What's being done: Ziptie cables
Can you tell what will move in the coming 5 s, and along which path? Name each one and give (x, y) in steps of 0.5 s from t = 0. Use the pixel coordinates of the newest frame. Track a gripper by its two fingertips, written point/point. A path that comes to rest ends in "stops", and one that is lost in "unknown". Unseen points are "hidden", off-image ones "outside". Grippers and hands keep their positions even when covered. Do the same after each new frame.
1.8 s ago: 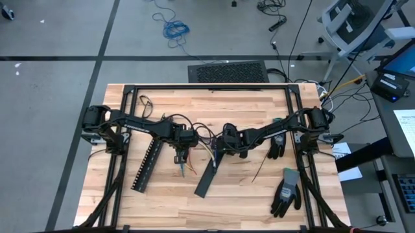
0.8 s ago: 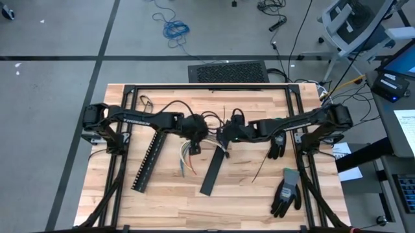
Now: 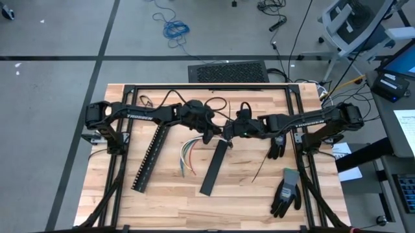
looped black zip tie: (230, 120) (228, 119) (227, 118) (228, 119) (232, 124) (236, 129) (241, 137) (245, 144) stops
robot's left gripper: (221, 131)/(221, 133) (226, 131)/(228, 135) (227, 130)/(230, 134) (226, 128)/(227, 129) (227, 133)/(227, 134) (228, 139)/(229, 139) (232, 139)/(233, 141) (226, 112)/(228, 117) (171, 137)/(175, 140) (156, 148)/(161, 150) (155, 153)/(160, 155)
robot's right gripper: (228, 127)/(228, 127) (226, 127)/(226, 127) (224, 125)/(224, 125) (225, 119)/(225, 119) (230, 110)/(230, 110) (233, 109)/(233, 109) (237, 111)/(237, 111) (250, 99)/(257, 94) (234, 100)/(238, 93) stops

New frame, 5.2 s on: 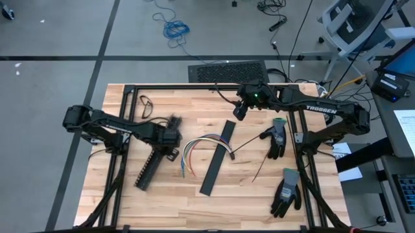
multicolored wire bundle: (202, 148) (202, 148) (202, 148) (202, 148) (202, 146) (203, 130) stops
black slotted cable duct: (159, 153) (196, 136) (225, 162) (237, 181) (209, 175) (202, 159) (204, 164) (205, 165) (205, 163) (202, 157) (202, 157)
flat black duct cover: (218, 158) (218, 158) (218, 158) (221, 158) (213, 151) (214, 138) stops
robot's left gripper: (165, 150)/(165, 151) (196, 144)/(196, 144) (219, 178)/(219, 178) (242, 183)/(242, 183) (209, 177)/(209, 177) (200, 161)/(200, 161) (203, 176)/(203, 176) (206, 169)/(206, 169) (205, 162)/(205, 169) (199, 110)/(200, 118) (183, 92)/(185, 99)
robot's right gripper: (232, 101)/(236, 95) (252, 80)/(258, 75) (265, 76)/(273, 73) (265, 77)/(272, 73) (265, 77)/(272, 73) (265, 77)/(272, 73) (265, 77)/(272, 72) (265, 77)/(272, 73) (265, 77)/(272, 73) (245, 111)/(249, 104) (228, 133)/(234, 129)

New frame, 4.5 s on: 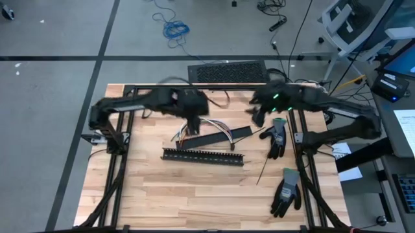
multicolored wire bundle: (204, 129) (204, 129) (204, 129) (204, 129) (204, 129) (203, 129) (203, 124) (206, 120) (205, 119) (210, 116) (210, 113)
looped black zip tie: (247, 137) (247, 137) (247, 137) (247, 137) (247, 137) (246, 136) (245, 125) (246, 113) (244, 109) (242, 104) (241, 100)
robot's left gripper: (199, 110)/(200, 118) (183, 92)/(185, 99) (185, 87)/(187, 95) (184, 87)/(186, 95) (183, 86)/(185, 94) (182, 84)/(184, 92) (188, 76)/(190, 83) (208, 81)/(207, 86) (212, 101)/(209, 105) (213, 100)/(212, 104) (215, 104)/(214, 109)
robot's right gripper: (245, 111)/(249, 104) (228, 133)/(234, 129) (231, 144)/(238, 140) (229, 143)/(236, 141) (227, 149)/(234, 147) (232, 147)/(232, 147) (236, 129)/(236, 129) (233, 121)/(234, 121) (228, 116)/(228, 116) (226, 110)/(227, 110) (224, 104)/(224, 103)

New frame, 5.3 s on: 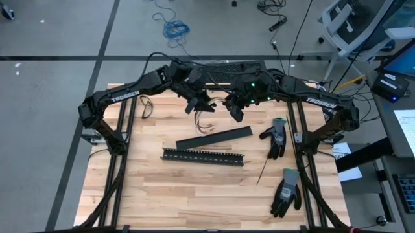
multicolored wire bundle: (207, 111) (210, 102) (215, 87) (216, 83) (215, 78) (213, 76) (210, 69) (208, 64) (209, 61) stops
looped black zip tie: (240, 97) (243, 86) (246, 75) (248, 72) (248, 67) (246, 65) (245, 59) (245, 54) (246, 50) stops
robot's left gripper: (215, 107)/(213, 111) (207, 114)/(205, 119) (215, 100)/(214, 106) (216, 98)/(216, 104) (207, 88)/(208, 94) (209, 81)/(212, 86) (208, 85)/(211, 90) (206, 82)/(209, 87) (206, 78)/(208, 83) stops
robot's right gripper: (224, 102)/(224, 102) (227, 91)/(227, 90) (231, 79)/(231, 79) (232, 76)/(233, 76) (232, 71)/(232, 71) (230, 69)/(230, 69) (228, 63)/(228, 63) (231, 55)/(231, 54) (235, 50)/(236, 49) (230, 51)/(230, 51) (229, 52)/(229, 52)

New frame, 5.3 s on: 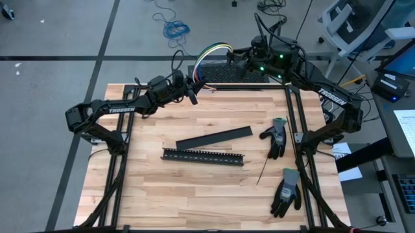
multicolored wire bundle: (207, 59) (208, 60) (211, 67) (205, 89) (198, 118) (193, 139) (193, 145) (193, 148) (192, 151) stops
looped black zip tie: (245, 48) (246, 47) (249, 50) (250, 83) (243, 119) (239, 141) (241, 145) (242, 148) stops
robot's left gripper: (206, 78)/(207, 80) (206, 82)/(207, 82) (204, 90)/(205, 91) (181, 95)/(181, 96) (168, 123)/(168, 124) (173, 138)/(173, 138) (176, 145)/(176, 145) (174, 151)/(174, 152) (174, 154)/(174, 154) stops
robot's right gripper: (229, 53)/(229, 53) (231, 50)/(231, 50) (234, 52)/(234, 52) (237, 93)/(237, 93) (229, 138)/(229, 137) (232, 157)/(232, 157) (235, 157)/(236, 157) (234, 161)/(234, 161) (234, 162)/(234, 162) (232, 162)/(232, 162) (235, 159)/(235, 159)

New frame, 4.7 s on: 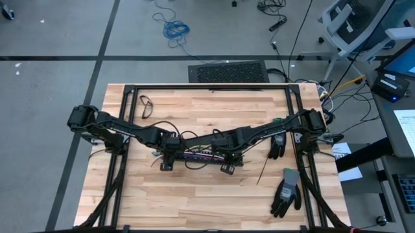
multicolored wire bundle: (191, 153) (194, 152) (193, 155) (195, 155) (197, 156) stops
black slotted cable duct: (202, 157) (204, 157) (204, 158) (208, 159) stops
looped black zip tie: (242, 150) (244, 148) (243, 150) (246, 150) (248, 150) (249, 151) stops
robot's left gripper: (173, 156)/(173, 157) (174, 156)/(174, 157) (173, 156)/(173, 157) (171, 156)/(171, 157) (166, 153)/(165, 159) (166, 152)/(165, 160) (165, 152)/(164, 160) (165, 152)/(164, 160) (165, 152)/(165, 160) (162, 148)/(161, 156) (176, 127)/(177, 135)
robot's right gripper: (233, 162)/(233, 162) (235, 158)/(235, 158) (234, 162)/(234, 162) (237, 164)/(237, 161) (239, 164)/(240, 159) (239, 164)/(239, 158) (240, 167)/(240, 161) (239, 164)/(239, 158) (239, 162)/(239, 159) (239, 139)/(240, 136) (234, 123)/(235, 121)

